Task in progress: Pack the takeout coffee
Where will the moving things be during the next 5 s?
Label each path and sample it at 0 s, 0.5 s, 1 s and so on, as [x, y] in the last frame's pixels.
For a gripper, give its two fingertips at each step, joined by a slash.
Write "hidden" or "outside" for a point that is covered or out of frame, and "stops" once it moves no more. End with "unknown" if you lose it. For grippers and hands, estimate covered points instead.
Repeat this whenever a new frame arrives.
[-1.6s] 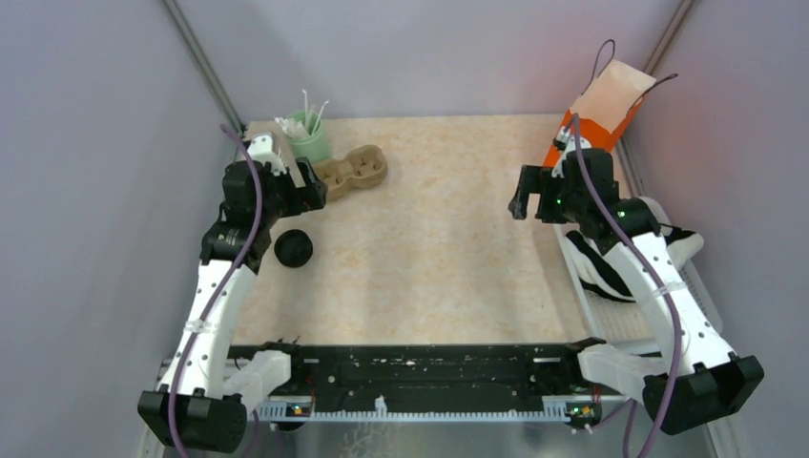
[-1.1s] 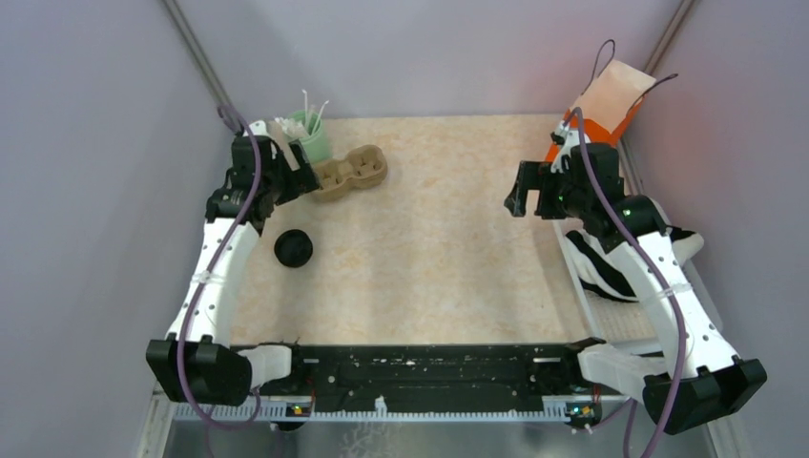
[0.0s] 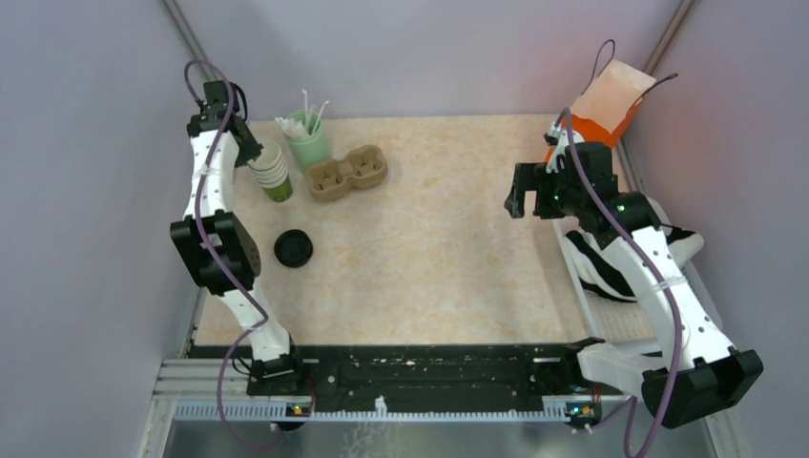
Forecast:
green paper cup: [268, 164] [268, 164] [268, 164] [268, 164] [268, 164] [266, 162] [260, 151] [287, 155] [381, 216] [439, 258] [447, 264]
robot's left gripper: [246, 163]/[252, 160] [244, 165]/[250, 162] [246, 167]/[251, 164] [245, 165]/[250, 163] [245, 164]/[249, 161] [246, 162]/[246, 162] [236, 150]/[236, 150] [238, 149]/[238, 149] [387, 224]/[387, 224] [427, 248]/[427, 248] [370, 231]/[397, 231]

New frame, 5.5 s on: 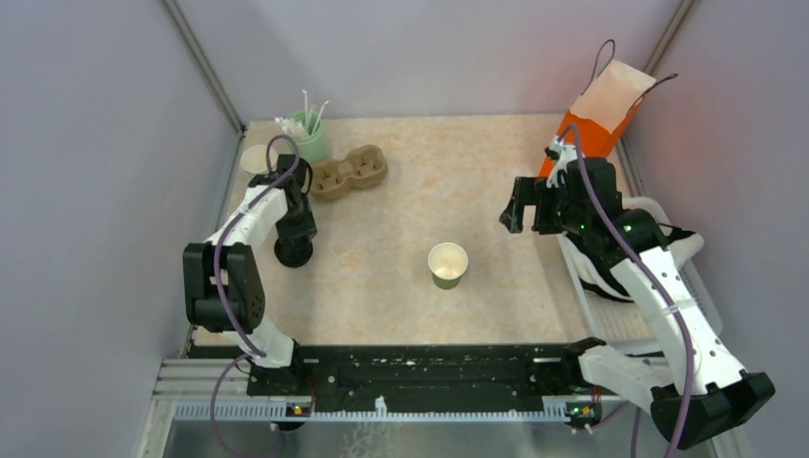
robot's left gripper: [295, 244]/[308, 240] [301, 237]/[311, 234] [306, 234]/[307, 234] [306, 234]/[308, 234] [307, 235]/[307, 235] [305, 232]/[305, 232] [299, 233]/[299, 233] [292, 217]/[292, 217] [299, 233]/[307, 231] stops

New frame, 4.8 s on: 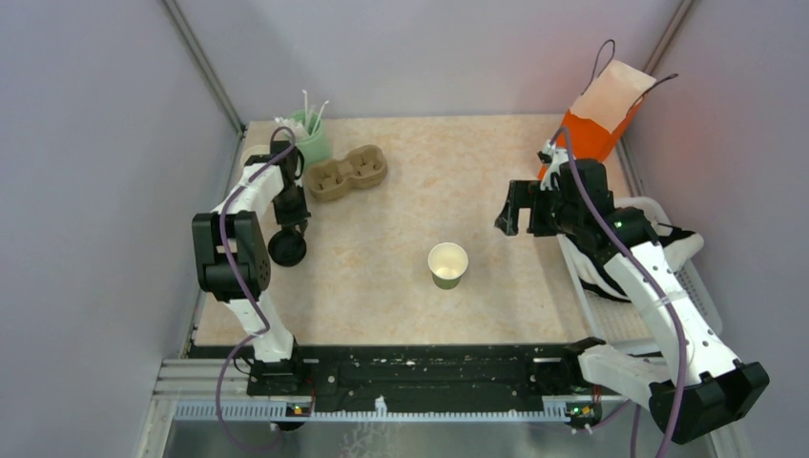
black cup lid: [287, 245] [287, 245] [287, 245] [285, 245] [283, 244] [282, 244] [280, 244] [276, 245] [283, 240] [353, 204] [421, 180]
robot's left gripper: [298, 236]/[302, 235] [300, 238]/[303, 237] [302, 238]/[302, 238] [300, 237]/[300, 237] [295, 235]/[295, 235] [293, 232]/[293, 232] [294, 234]/[294, 234] [291, 235]/[291, 235] [282, 235]/[282, 235] [298, 201]/[298, 201] [420, 169]/[420, 169]
robot's right gripper: [497, 222]/[534, 220] [497, 222]/[534, 220] [497, 222]/[533, 220] [497, 222]/[533, 220] [497, 222]/[533, 220] [497, 222]/[533, 220] [496, 222]/[533, 220] [496, 222]/[532, 221] [495, 222]/[531, 220] [491, 224]/[526, 222] [462, 201]/[483, 199]

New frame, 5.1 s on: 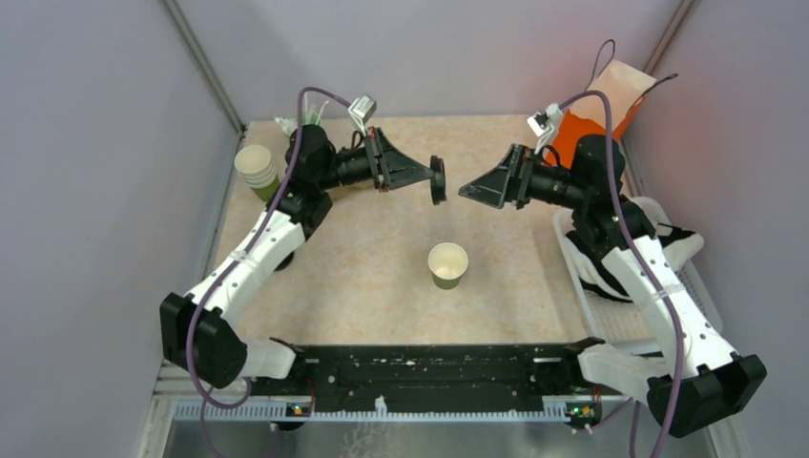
black cup lid: [437, 180] [450, 182] [454, 183] [455, 186] [455, 187] [455, 187] [466, 214] [467, 239] [453, 253] [448, 258] [448, 259]
robot's left gripper: [432, 170]/[432, 170] [445, 172]/[445, 172] [448, 173]/[448, 173] [450, 175]/[450, 175] [452, 175]/[452, 175] [451, 179]/[452, 177] [419, 195]/[432, 183] [387, 224]/[410, 214] [372, 230]/[400, 223] [357, 222]/[386, 218] [354, 221]/[383, 218]
robot's right gripper: [460, 189]/[475, 188] [455, 182]/[465, 186] [453, 182]/[462, 188] [452, 182]/[461, 188] [453, 183]/[461, 189] [454, 183]/[462, 189] [459, 205]/[475, 212] [463, 235]/[486, 236] [431, 253]/[460, 242] stops

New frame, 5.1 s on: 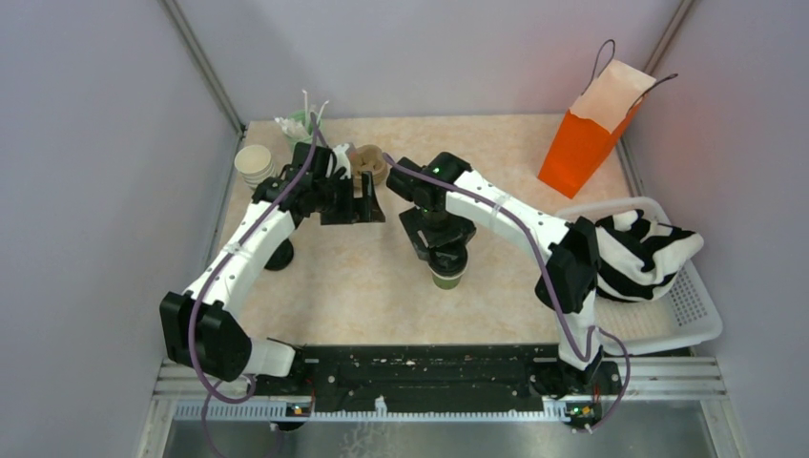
robot's left gripper: [353, 221]/[383, 218] [352, 221]/[381, 218] [350, 220]/[380, 217] [349, 221]/[378, 217] [384, 230]/[407, 227] [422, 260]/[440, 255] [428, 257]/[442, 253] stops
robot's right gripper: [432, 260]/[462, 245] [431, 263]/[462, 247] [431, 265]/[463, 250] [432, 263]/[464, 247] [458, 250]/[490, 245] [461, 253]/[480, 256] [458, 249]/[469, 251] [459, 245]/[467, 248] [463, 240]/[469, 244] [461, 244]/[467, 248] [460, 246]/[471, 253]

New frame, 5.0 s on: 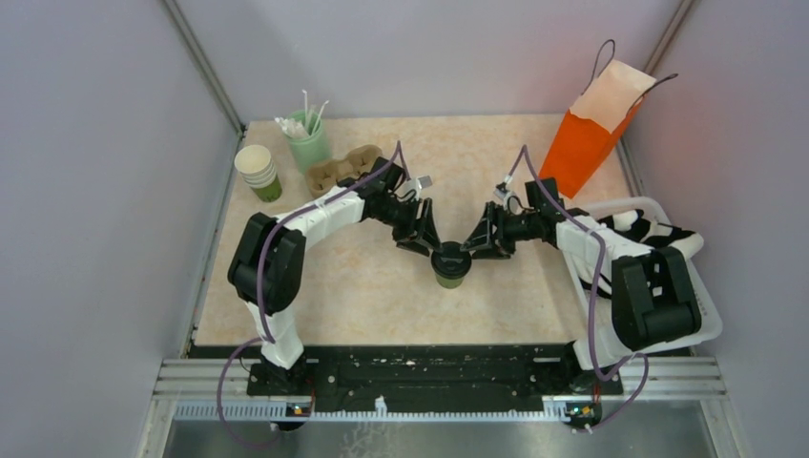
robot's left gripper: [430, 254]/[442, 250] [424, 257]/[442, 252] [417, 254]/[429, 250] [422, 266]/[433, 262] [423, 268]/[433, 264] [426, 272]/[435, 270] [426, 272]/[436, 270] [416, 269]/[438, 266] [419, 258]/[442, 256] [426, 267]/[440, 264] [428, 267]/[440, 264]

